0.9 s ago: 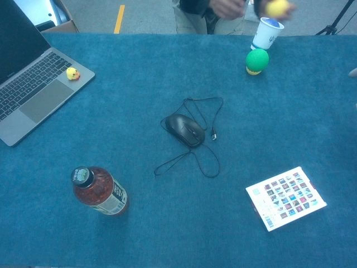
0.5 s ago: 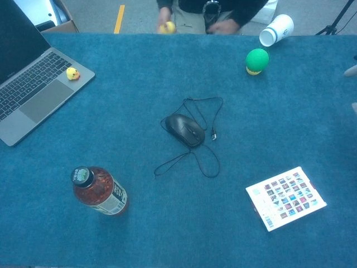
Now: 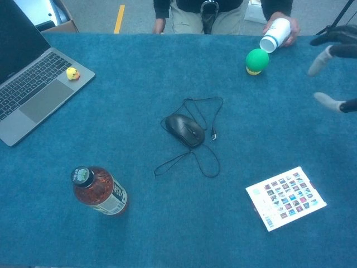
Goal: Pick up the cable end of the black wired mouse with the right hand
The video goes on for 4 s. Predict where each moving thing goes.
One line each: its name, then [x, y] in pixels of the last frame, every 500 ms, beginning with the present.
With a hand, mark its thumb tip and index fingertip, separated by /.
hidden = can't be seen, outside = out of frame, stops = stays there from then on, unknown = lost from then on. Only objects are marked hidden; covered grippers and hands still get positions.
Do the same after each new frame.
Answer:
black mouse cable USB plug: [214, 135] [214, 135] [214, 135] [214, 135] [213, 134] [213, 134] [211, 132] [206, 115] [192, 75]
white paper cup: [276, 35] [276, 44] [278, 43] stops
right robot hand: [315, 95]/[309, 75] [263, 97]/[258, 76] [236, 121]/[229, 106] [222, 136]/[215, 124] [217, 139]/[211, 128] [214, 138]/[210, 130] [211, 134]/[210, 130] [206, 118]/[206, 113] [192, 79]/[192, 74]
human hand on the left: [163, 32]/[158, 36] [156, 35]/[151, 39] outside outside outside outside outside outside outside
human hand on the right: [264, 31]/[283, 45] [267, 30]/[288, 39] [246, 32]/[256, 37] [232, 32]/[237, 37] [232, 24]/[235, 29] [232, 15]/[232, 21] stops

